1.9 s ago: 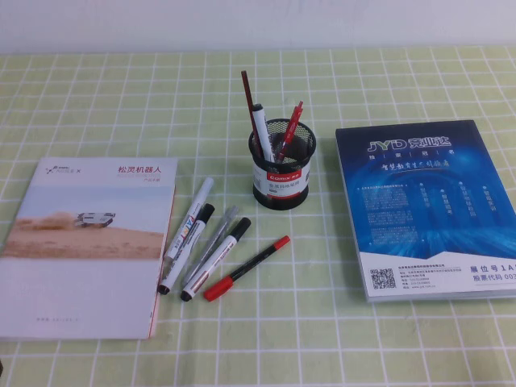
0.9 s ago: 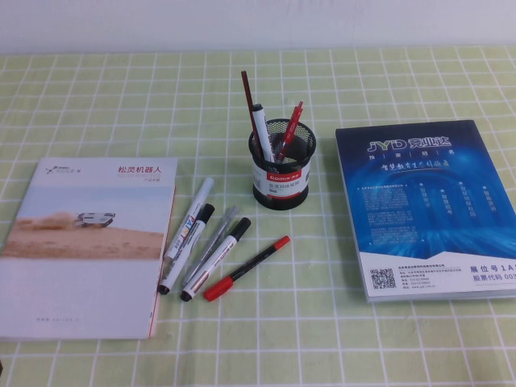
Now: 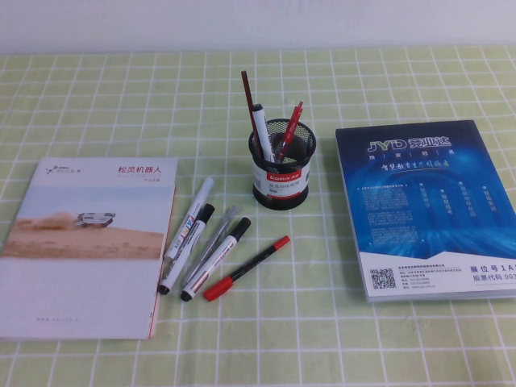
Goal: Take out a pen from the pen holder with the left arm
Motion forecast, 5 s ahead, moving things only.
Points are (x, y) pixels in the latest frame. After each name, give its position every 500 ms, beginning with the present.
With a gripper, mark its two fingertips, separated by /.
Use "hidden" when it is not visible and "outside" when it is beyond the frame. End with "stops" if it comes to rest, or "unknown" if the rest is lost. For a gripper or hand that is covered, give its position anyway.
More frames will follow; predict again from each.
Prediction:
robot's left gripper: outside outside outside (75, 236)/(75, 236) (148, 221)/(148, 221) (163, 210)/(203, 223) (158, 154)/(197, 157) (213, 112)/(246, 108) (226, 79)/(255, 71) (237, 80)/(265, 73) (238, 88)/(258, 81)

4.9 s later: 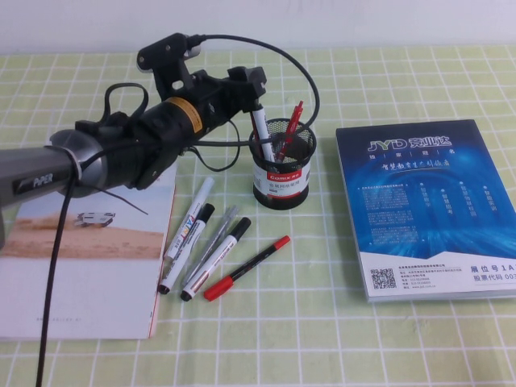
dark red pencil: (258, 133) (259, 134) (265, 132) (264, 104) (253, 100) (243, 104) (250, 88) (193, 179) (193, 237) (249, 255) (277, 263)
robot's left gripper: (236, 85)/(260, 78) (246, 85)/(255, 81) (259, 73)/(259, 73) (260, 36)/(260, 36) (263, 11)/(264, 11) (258, 25)/(258, 25) (260, 5)/(260, 5) (183, 89)/(184, 89) (237, 166)/(237, 166) (314, 209)/(314, 209) (333, 225)/(333, 225)

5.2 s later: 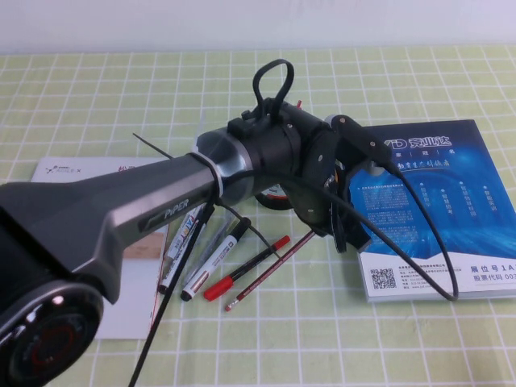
robot's left gripper: (334, 226)/(335, 226) (331, 232)/(331, 233) (321, 223)/(336, 239) (315, 214)/(317, 216) (238, 221)/(238, 221) (177, 249)/(178, 249) (165, 248)/(165, 248) outside outside (0, 369)/(1, 369) (1, 370)/(1, 370)

